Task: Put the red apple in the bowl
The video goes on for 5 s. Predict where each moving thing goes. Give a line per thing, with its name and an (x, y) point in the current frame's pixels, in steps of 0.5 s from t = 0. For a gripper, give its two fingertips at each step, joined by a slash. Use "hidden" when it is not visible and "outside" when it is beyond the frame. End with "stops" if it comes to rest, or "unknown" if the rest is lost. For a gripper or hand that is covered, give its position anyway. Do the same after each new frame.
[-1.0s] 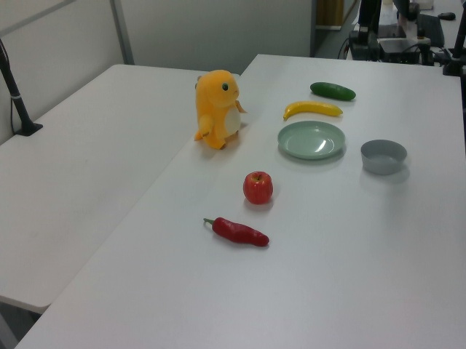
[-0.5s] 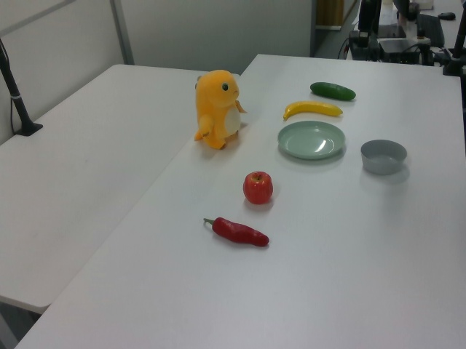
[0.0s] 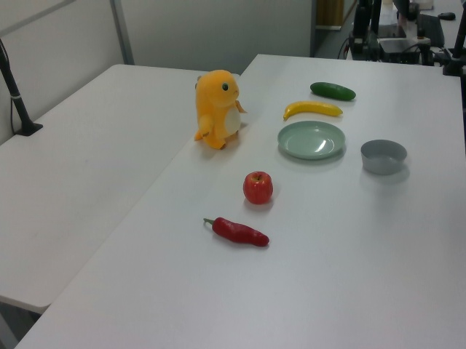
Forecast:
red apple: (258, 188) (258, 188) (258, 188) (258, 188) (258, 188) (258, 187) (258, 187) (258, 187) (256, 183) (262, 143) (315, 100)
gripper: (362, 43)/(358, 54) (330, 45)/(323, 57) (308, 79)/(298, 90) (288, 112)/(276, 127) (279, 139)/(266, 156) (274, 159)/(261, 177) (268, 171)/(255, 190) (264, 174)/(252, 193) (261, 175)/(251, 192) (269, 134)/(257, 149) (322, 87)/(310, 100)

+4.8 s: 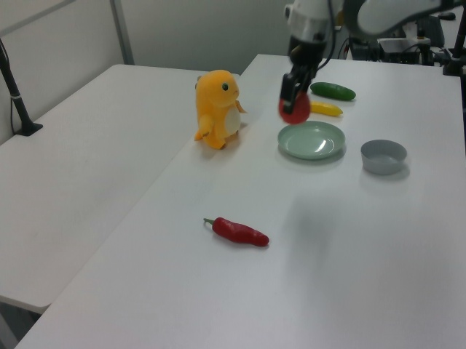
red apple: (294, 108) (361, 84) (390, 105) (388, 122) (386, 135) (382, 145) (382, 149) stops
gripper: (303, 98)/(290, 111) (364, 77)/(358, 89) (393, 96)/(392, 109) (389, 116)/(387, 130) (387, 126)/(385, 141) (382, 138)/(380, 153) (382, 138)/(380, 153) (381, 132)/(377, 150) (367, 94)/(358, 110) (360, 47)/(346, 57) (346, 53)/(331, 63)

